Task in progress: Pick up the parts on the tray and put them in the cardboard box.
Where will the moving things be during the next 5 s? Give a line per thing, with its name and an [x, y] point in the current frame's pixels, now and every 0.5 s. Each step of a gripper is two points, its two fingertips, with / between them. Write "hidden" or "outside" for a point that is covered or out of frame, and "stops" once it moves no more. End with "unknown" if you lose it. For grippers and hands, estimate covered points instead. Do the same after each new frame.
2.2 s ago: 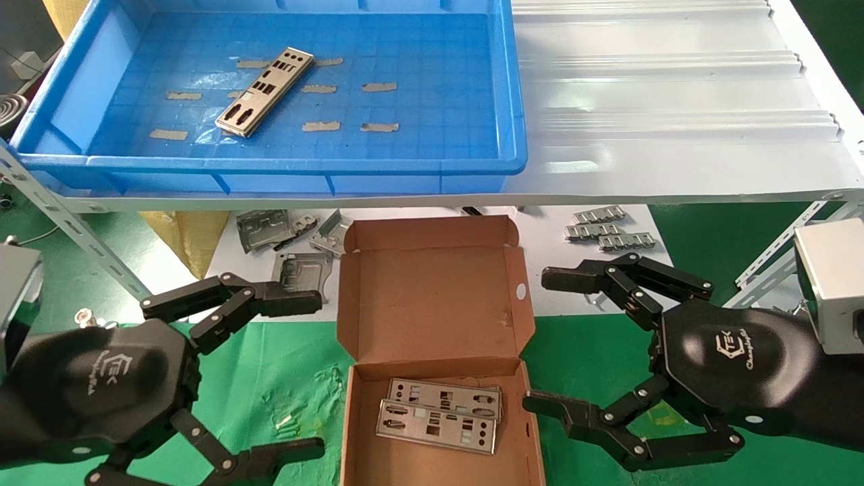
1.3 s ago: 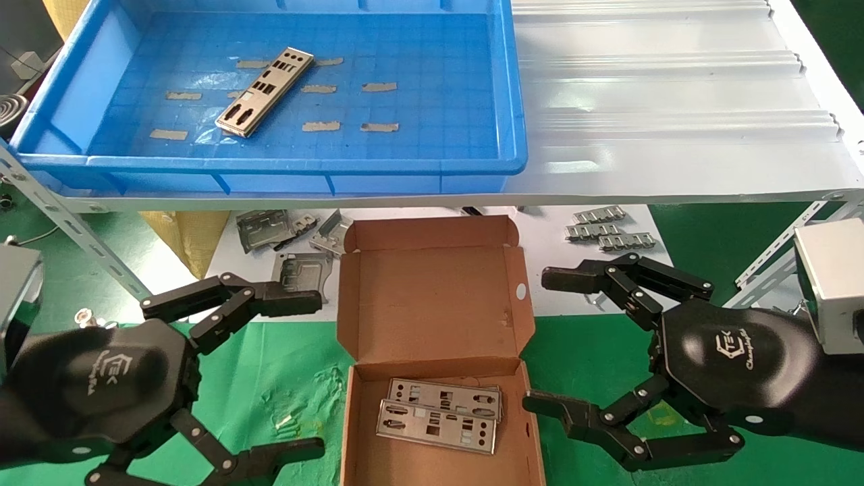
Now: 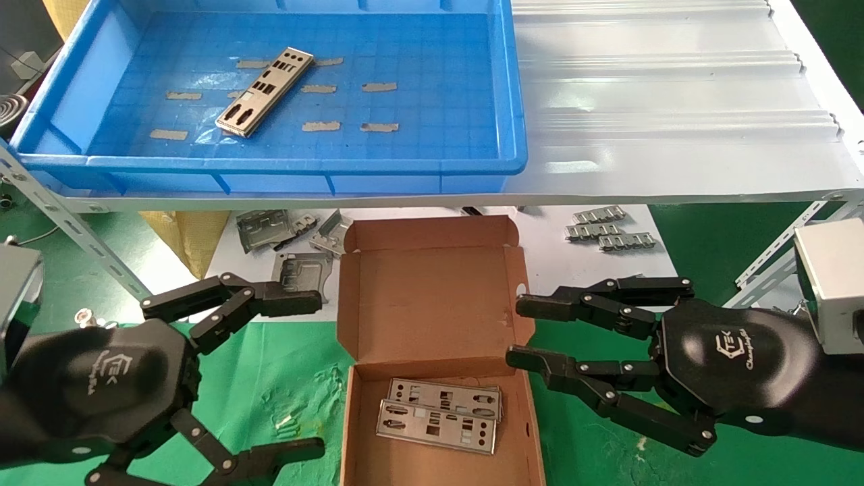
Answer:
robot's left gripper: [313, 434]/[312, 317] [313, 434]/[312, 317] [313, 434]/[312, 317] [313, 434]/[312, 317] [331, 368]/[322, 265] [348, 136]/[316, 76] [314, 74]/[274, 35] [307, 83]/[266, 52] [303, 69]/[257, 40] [307, 69]/[266, 45] [310, 73]/[271, 48]
robot's right gripper: [513, 360]/[520, 300] [510, 337]/[512, 319] [510, 331]/[511, 325] [510, 331]/[511, 325] [510, 331]/[511, 324] [510, 342]/[514, 314] [516, 371]/[525, 292] [527, 393]/[537, 279] [531, 399]/[541, 276] stops

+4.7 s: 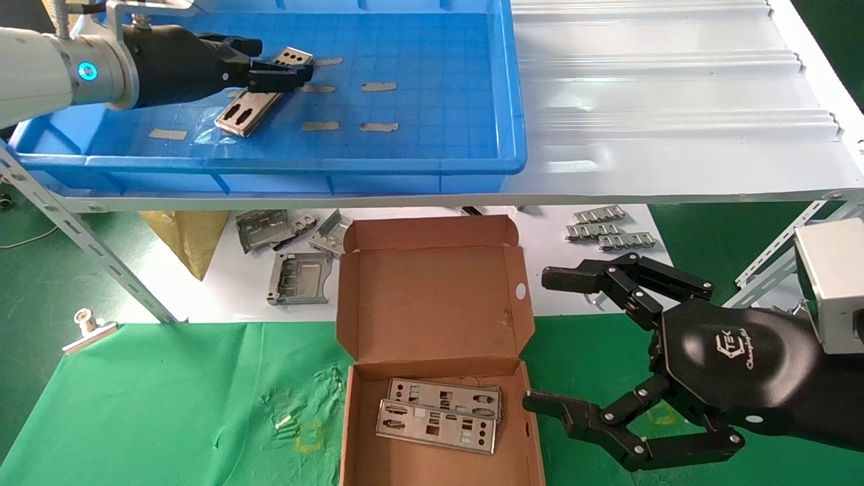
metal I/O shield plate: [265, 92] [265, 92] [265, 92] [263, 91] [265, 80] [265, 87] [265, 89] [264, 88] [261, 75] [284, 56] [353, 153]
robot's left gripper: [309, 72]/[270, 48] [311, 72]/[270, 47] [310, 73]/[276, 54] [305, 70]/[285, 58] [305, 59]/[288, 47] [304, 66]/[285, 55] [310, 68]/[284, 52] [310, 69]/[285, 53] [299, 51]/[282, 40] [332, 30]/[317, 17] [404, 141]/[396, 119]

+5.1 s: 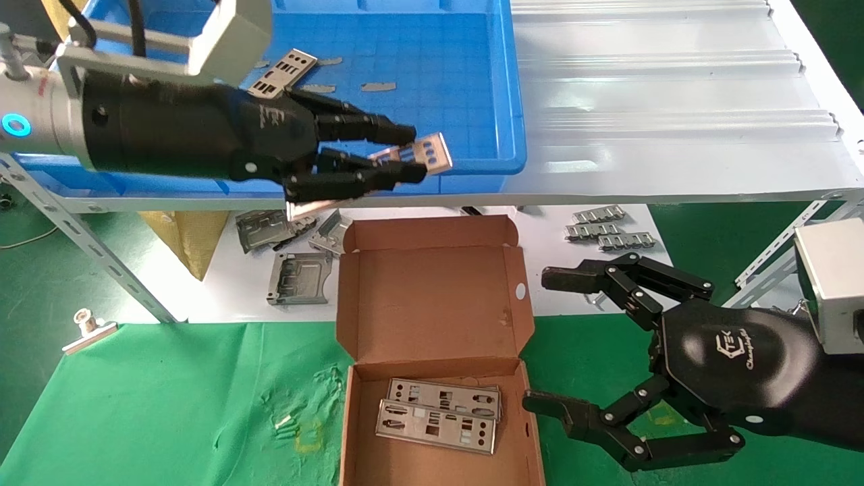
metal I/O shield plate: [367, 177] [420, 374] [434, 392] [432, 407] stops
robot's left gripper: [412, 177]/[406, 154] [455, 355]/[454, 330] [470, 404]/[470, 381] [470, 420]/[470, 390] [493, 431]/[489, 371] [493, 432]/[483, 353] [462, 417]/[452, 335] [418, 404]/[408, 317] [370, 406]/[363, 309] [322, 427]/[320, 314] [308, 438]/[308, 318]

